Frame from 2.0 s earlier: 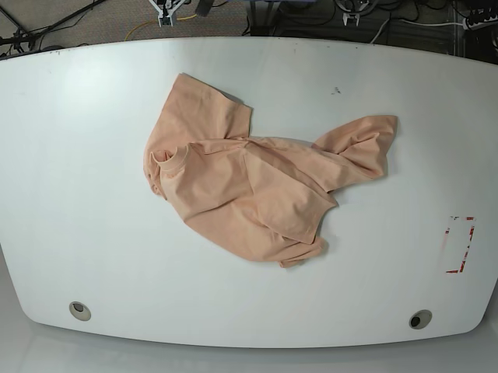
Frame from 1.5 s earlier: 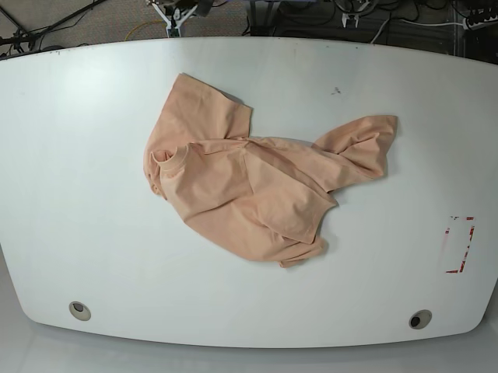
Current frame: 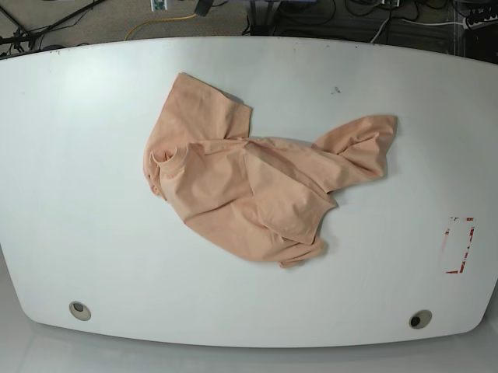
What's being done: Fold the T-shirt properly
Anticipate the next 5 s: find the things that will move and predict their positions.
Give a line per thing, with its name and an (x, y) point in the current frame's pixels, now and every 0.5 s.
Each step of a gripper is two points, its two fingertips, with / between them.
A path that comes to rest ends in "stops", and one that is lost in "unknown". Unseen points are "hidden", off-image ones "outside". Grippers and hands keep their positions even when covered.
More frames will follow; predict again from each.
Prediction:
robot's left gripper: (399, 6)/(377, 1) outside (414, 28)/(388, 23) (421, 54)/(383, 49) (421, 63)/(383, 59) (422, 81)/(384, 77) (412, 89)/(373, 81) (410, 89)/(372, 81) (410, 90)/(372, 82) (429, 121)/(390, 120) (410, 144)/(374, 140)
robot's right gripper: outside/(183, 0) outside (130, 39)/(123, 38) (142, 104)/(116, 104) (167, 151)/(139, 164) (200, 138)/(174, 156) (195, 145)/(168, 157) (202, 152)/(176, 154) (203, 161)/(181, 161) (193, 167)/(192, 167) (184, 166)/(183, 166)

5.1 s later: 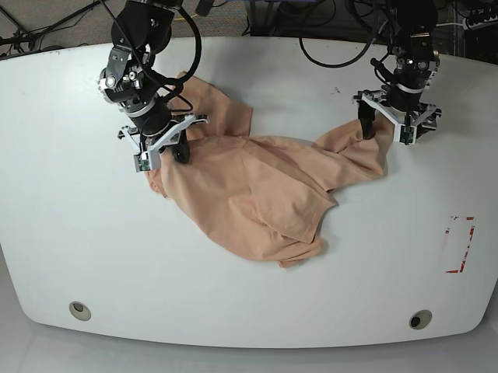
peach T-shirt: (254, 175) (252, 173) (252, 166) (252, 163) (265, 228) (292, 330) (251, 284) (284, 196) (288, 186) (291, 179) (294, 171)
robot's left gripper: (407, 145)/(372, 140) (393, 139)/(362, 134) (379, 142)/(378, 142) (415, 197)/(413, 197) (448, 282)/(446, 282) outside/(496, 358) (492, 297)/(490, 297) (441, 184)/(439, 184) (445, 137)/(444, 136) stops
robot's right gripper: (183, 163)/(182, 163) (180, 162)/(179, 162) (182, 161)/(180, 161) (157, 206)/(155, 206) (121, 277)/(119, 277) outside (47, 326)/(46, 326) (100, 193)/(99, 193) (103, 142)/(101, 142) (121, 141)/(92, 146) (177, 121)/(150, 138)

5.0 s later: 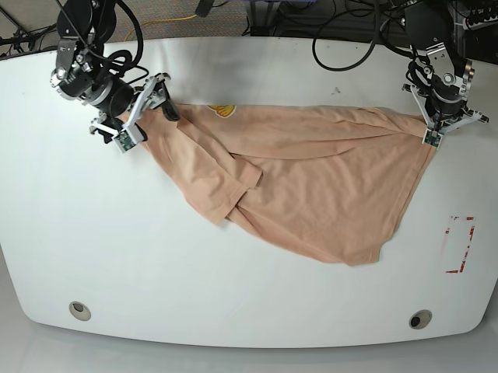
peach T-shirt: (294, 171) (294, 171) (293, 170) (291, 168) (254, 190) (232, 237) (230, 247) (228, 256) (243, 230) (265, 178) (276, 160)
robot's left gripper: (445, 133)/(443, 133) (441, 133)/(439, 132) (441, 133)/(439, 133) (438, 137)/(437, 137) (427, 205)/(425, 204) (440, 280)/(438, 280) (480, 355)/(478, 355) (476, 349)/(474, 349) (431, 226)/(430, 225) (434, 150)/(432, 149) (440, 113)/(438, 113)
robot's right gripper: (177, 121)/(150, 138) (173, 117)/(146, 138) (162, 123)/(154, 129) (142, 135)/(141, 136) (105, 207)/(103, 208) (74, 282)/(73, 283) outside (27, 368)/(26, 368) (63, 233)/(61, 233) (91, 154)/(90, 154) (110, 117)/(109, 118)

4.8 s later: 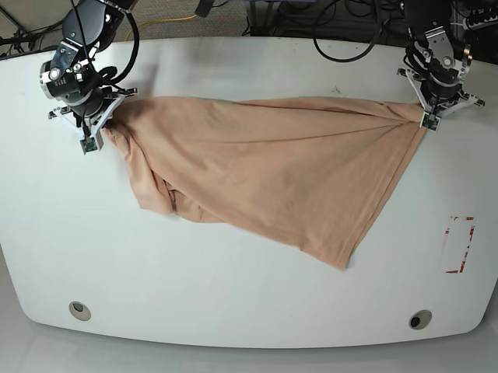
peach T-shirt: (275, 162) (278, 156) (280, 151) (280, 153) (280, 153) (280, 153) (280, 153) (280, 153) (281, 153) (288, 165) (293, 222)
robot's left gripper: (438, 119)/(437, 118) (449, 110)/(447, 110) (447, 134)/(419, 122) (445, 190)/(415, 180) (413, 225)/(386, 217) (391, 221)/(367, 218) (398, 227)/(375, 225) (369, 236)/(345, 232) (347, 231)/(346, 231) (375, 239)/(374, 238) (413, 281)/(412, 281)
robot's right gripper: (108, 127)/(106, 127) (110, 113)/(109, 113) (110, 121)/(109, 122) (109, 130)/(108, 130) (108, 133)/(107, 133) (109, 134)/(107, 134) (109, 134)/(107, 134) (109, 135)/(107, 135) (108, 135)/(107, 135) (99, 164)/(98, 164) (89, 227)/(88, 227)

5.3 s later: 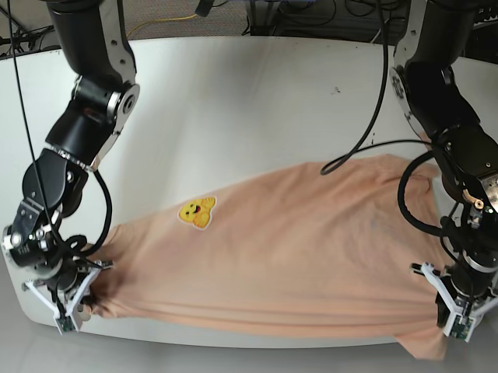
peach T-shirt: (296, 256) (283, 254) (270, 252) (267, 220) (269, 189) (275, 176) (279, 167) stops
robot's left gripper: (447, 329)/(446, 328) outside (463, 327)/(462, 326) (443, 200)/(442, 199) (437, 152)/(436, 151) (444, 131)/(438, 129) (445, 131)/(431, 126) (441, 131)/(428, 126) stops
robot's right gripper: (88, 297)/(87, 297) outside (71, 299)/(70, 300) (109, 173)/(107, 173) (123, 141)/(121, 141) (135, 108)/(111, 116) (142, 110)/(116, 118) (179, 117)/(156, 127) (167, 121)/(150, 128) (152, 125)/(152, 125) (154, 124)/(128, 134)

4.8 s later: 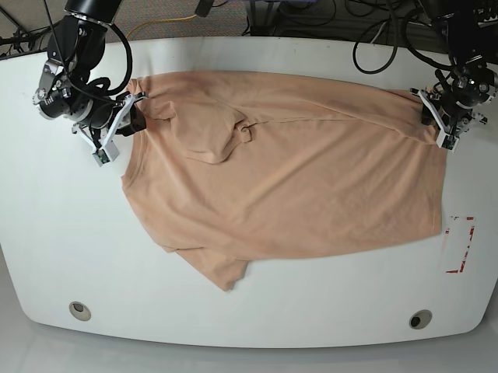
peach T-shirt: (279, 168) (279, 168) (279, 168) (279, 171) (281, 174) (282, 174) (282, 173) (281, 173) (282, 171) (290, 165) (290, 165)
robot's left gripper: (439, 129)/(426, 124) (438, 129)/(426, 124) (439, 129)/(426, 124) (440, 129)/(427, 124) (440, 129)/(428, 124) (440, 130)/(428, 125) (441, 130)/(428, 125) (442, 130)/(429, 125) (443, 130)/(430, 125) (452, 129)/(439, 125) (479, 147)/(460, 143)
robot's right gripper: (140, 132)/(137, 133) (171, 122)/(150, 133) (181, 114)/(168, 120) (173, 131)/(172, 132) (165, 155)/(164, 155) (148, 163)/(127, 173) (143, 113)/(117, 120) (142, 118)/(119, 122) (115, 116)/(112, 117) (108, 115)/(89, 120) (135, 110)/(113, 115)

